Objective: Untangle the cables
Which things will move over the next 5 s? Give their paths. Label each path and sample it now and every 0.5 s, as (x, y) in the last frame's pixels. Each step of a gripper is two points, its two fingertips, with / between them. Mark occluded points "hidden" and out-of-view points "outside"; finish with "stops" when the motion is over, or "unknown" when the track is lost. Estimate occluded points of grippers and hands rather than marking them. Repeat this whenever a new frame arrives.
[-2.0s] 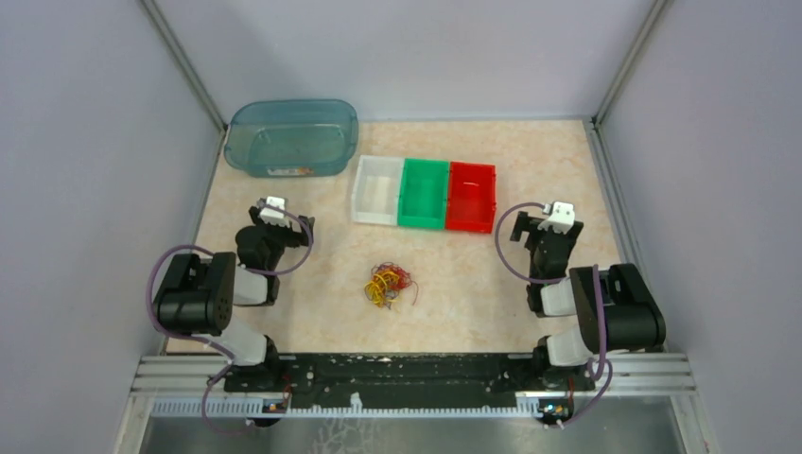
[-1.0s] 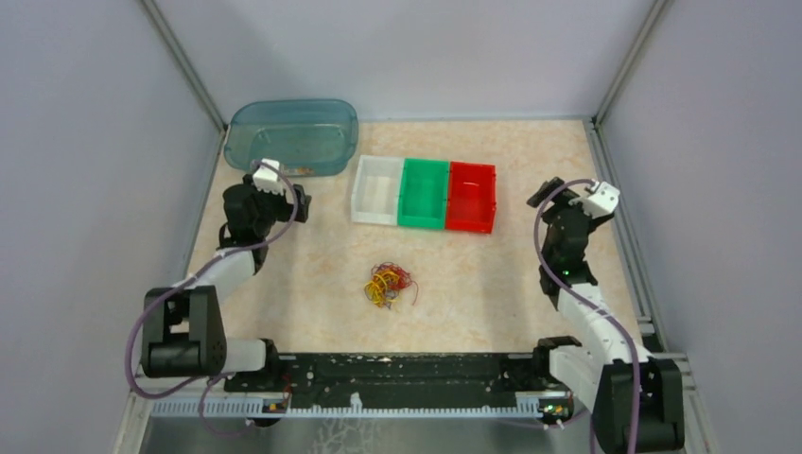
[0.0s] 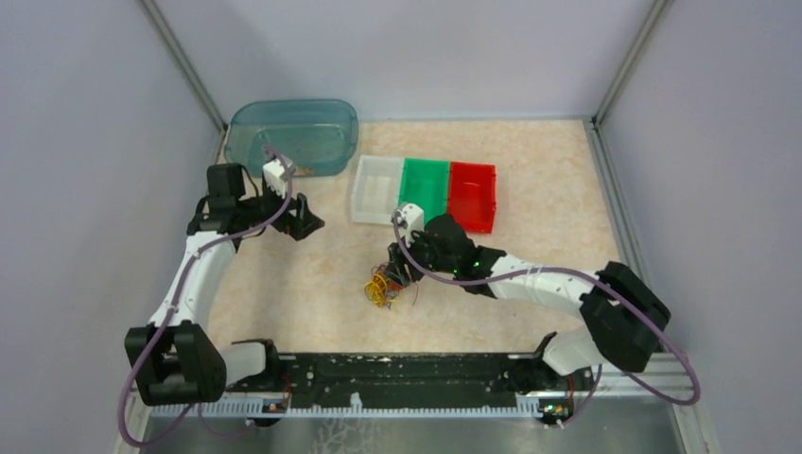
tangled multicoloured cable bundle: (390, 285) (390, 285) (385, 283) (367, 266) (355, 265) (353, 268) (352, 263) (348, 256) (346, 260) (343, 265) (351, 267)
yellow cable: (381, 288) (381, 288) (376, 284) (358, 265) (347, 265) (345, 270) (343, 267) (339, 259) (336, 263) (333, 269) (343, 271)
purple cable: (387, 282) (387, 282) (384, 281) (364, 265) (353, 264) (352, 267) (350, 262) (347, 256) (344, 260) (342, 265) (350, 269)
robot's left gripper: (301, 205)/(323, 222) (306, 209)/(326, 227) (315, 215)/(332, 235) (332, 237)/(341, 258) (337, 243)/(342, 262) (340, 258)/(340, 260) (334, 256)/(334, 256) (331, 237)/(331, 237) (332, 244)/(332, 244) (333, 251)/(333, 251) (327, 239)/(334, 262)
robot's right gripper: (383, 271)/(395, 259) (385, 271)/(389, 266) (386, 269)/(386, 269) (364, 250)/(365, 250) (349, 247)/(349, 246) (344, 242)/(344, 242) (371, 237)/(372, 236) (395, 251)/(405, 246) (359, 236)/(379, 221) (343, 249)/(347, 245) (353, 245)/(354, 244)

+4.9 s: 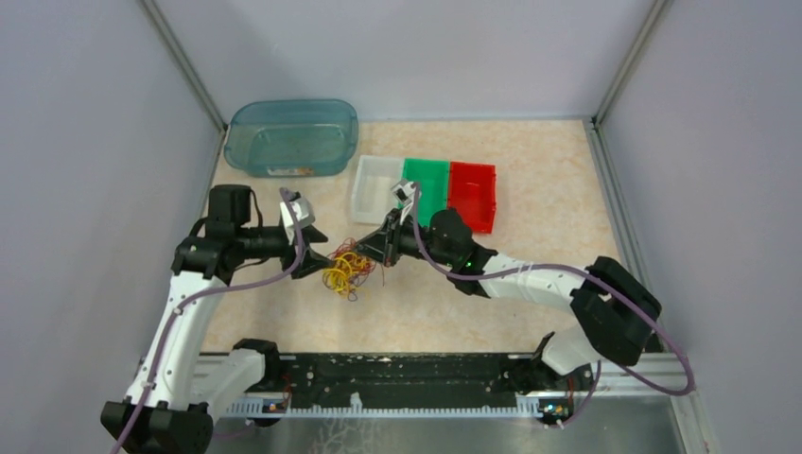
tangled multicoloured cable bundle: (350, 268) (358, 260) (353, 245) (346, 239) (343, 238) (346, 237) (365, 243) (392, 262) (380, 260) (323, 251) (327, 256)
yellow cable: (342, 272) (352, 263) (349, 247) (342, 239) (338, 238) (341, 233) (345, 224) (331, 189) (316, 137) (330, 150) (328, 153)
purple cable: (348, 270) (357, 261) (352, 247) (345, 241) (342, 239) (345, 238) (362, 243) (385, 263) (373, 261) (319, 251) (325, 257)
robot's left gripper: (328, 240)/(335, 262) (328, 235)/(335, 253) (333, 238)/(342, 247) (333, 230)/(341, 233) (337, 227)/(339, 228) (332, 229)/(332, 229) (300, 200)/(300, 200) (278, 164)/(278, 164) (246, 87)/(246, 87) (286, 114)/(286, 114) (292, 121)/(292, 121)
robot's right gripper: (351, 246)/(351, 246) (364, 239)/(364, 239) (360, 227)/(361, 227) (353, 222)/(354, 222) (351, 222)/(352, 221) (366, 224)/(367, 224) (400, 245)/(401, 245) (424, 258)/(425, 258) (423, 264)/(424, 264) (380, 254)/(410, 243) (306, 244)/(329, 222)

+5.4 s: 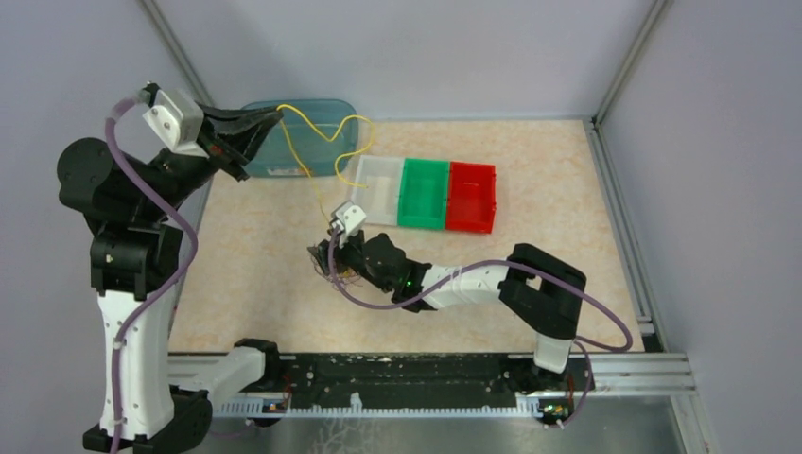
tangled multicoloured cable bundle: (333, 261) (352, 277) (367, 285) (373, 286) stops
yellow cable: (326, 154) (312, 137) (253, 117) (183, 91) (253, 112) (305, 142) (324, 149) (342, 153) (378, 167) (430, 181) (463, 172)
purple cable: (333, 262) (353, 279) (371, 286) (377, 287) stops
robot's left gripper: (278, 108)/(278, 108) (248, 78)/(248, 78) outside outside (169, 3)/(169, 3) (243, 63)/(243, 63) (260, 81)/(260, 81) (260, 88)/(260, 88) (311, 139)/(334, 163) (304, 147)/(328, 177) (304, 153)/(329, 183)
robot's right gripper: (309, 246)/(327, 230) (334, 262)/(348, 251) (363, 278)/(380, 268) (370, 269)/(389, 259) (342, 239)/(373, 218) (330, 210)/(355, 181) (315, 209)/(335, 182) (334, 188)/(335, 187) (386, 154)/(387, 154) (442, 133)/(443, 133) (473, 99)/(474, 99)

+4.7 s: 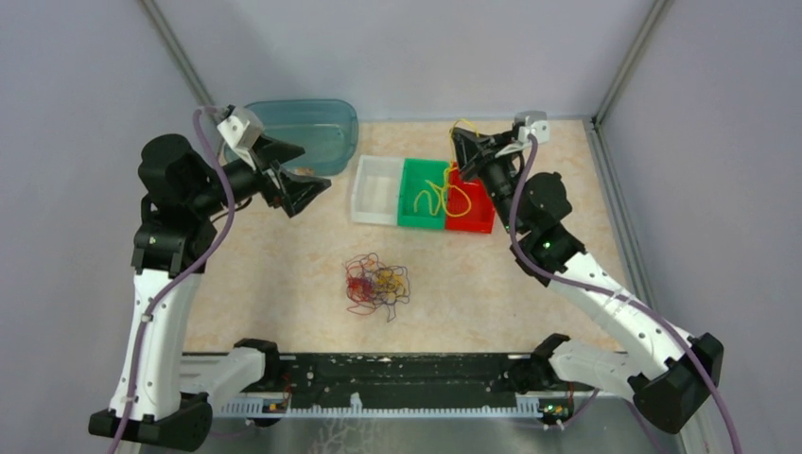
yellow cable: (447, 186) (468, 168) (477, 164) (485, 161) (490, 154) (496, 142) (479, 177) (472, 192) (469, 205) stops
robot's left gripper: (304, 150)/(329, 179) (304, 155)/(329, 184) (305, 162)/(330, 190) (305, 164)/(330, 192) (306, 165)/(331, 193) (306, 166)/(331, 193) (305, 165)/(330, 192) (305, 166)/(330, 193) (305, 166)/(330, 193) (306, 169)/(331, 196) (316, 195)/(338, 221)
robot's right gripper: (454, 127)/(455, 127) (478, 98)/(479, 98) (493, 96)/(494, 96) (513, 91)/(514, 91) (516, 84)/(517, 84) (509, 79)/(510, 79) (492, 115)/(493, 115) (475, 151)/(476, 151) (469, 182)/(474, 182) (465, 162)/(483, 163) (401, 232)/(412, 226)

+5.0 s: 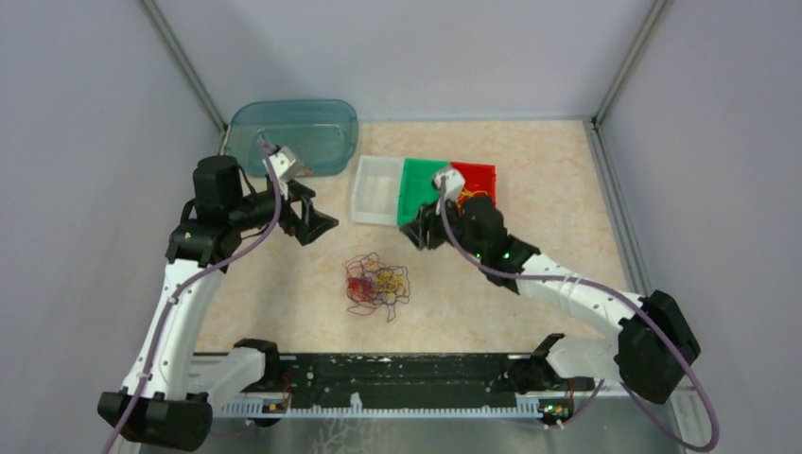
tangled multicoloured cable bundle: (377, 286) (377, 286) (377, 285) (371, 281) (359, 272) (350, 272) (342, 274) (333, 268) (331, 266) (332, 269) (340, 278)
purple cable: (381, 286) (381, 286) (381, 285) (375, 276) (361, 262) (351, 260) (343, 259) (334, 251) (330, 246) (323, 238) (315, 227)
robot's left gripper: (316, 194)/(337, 220) (324, 214)/(341, 241) (325, 215)/(342, 241) (326, 227)/(341, 255) (331, 219)/(344, 251) (340, 225)/(349, 254) (344, 239)/(344, 239) (340, 227)/(340, 227) (339, 223)/(339, 223) (331, 204)/(331, 204) (304, 168)/(304, 168)
robot's right gripper: (402, 225)/(413, 219) (375, 247)/(386, 237) (369, 260)/(377, 251) (366, 249)/(366, 249) (348, 226)/(348, 226) (320, 221)/(320, 221) (318, 219)/(324, 213) (355, 241)/(369, 224) (339, 252)/(344, 247) (362, 263)/(364, 261) (385, 273)/(387, 272)

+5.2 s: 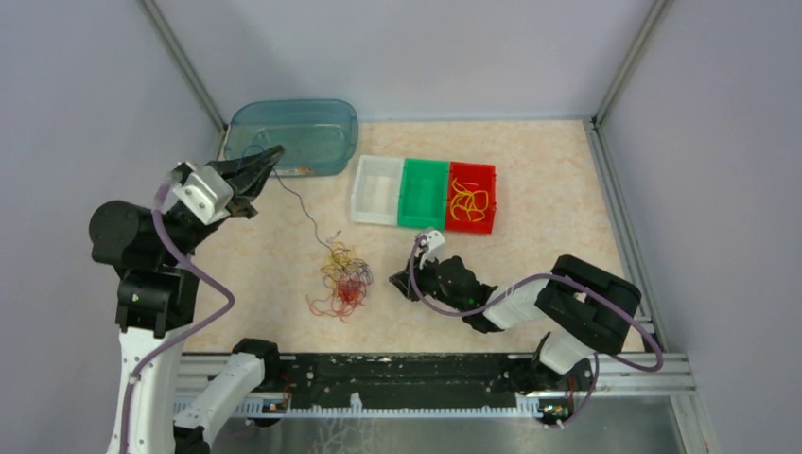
tangled multicoloured cable bundle: (342, 281) (308, 277) (310, 284) (324, 288) (322, 288) (323, 289) (328, 288) (336, 290) (343, 293) stops
purple cable: (312, 223) (281, 215) (279, 219) (289, 223) (291, 222) (289, 221) (278, 203) (243, 176) (172, 147) (158, 168) (194, 189)
robot's left gripper: (282, 145)/(282, 145) (250, 114)/(250, 114) (272, 126)/(272, 126) (273, 127)/(273, 127) (274, 128)/(274, 128) (273, 128)/(273, 128) (257, 118)/(257, 118) (178, 69)/(178, 69) outside (57, 39)/(57, 39) (188, 83)/(188, 83)
robot's right gripper: (390, 277)/(393, 275) (372, 263)/(387, 253) (289, 226)/(303, 205) (300, 242)/(315, 222) (324, 249)/(339, 225) (292, 254)/(304, 233) (307, 256)/(315, 245) (326, 272)/(337, 260) (339, 281)/(354, 266) (333, 266)/(356, 242) (310, 245)/(323, 203)

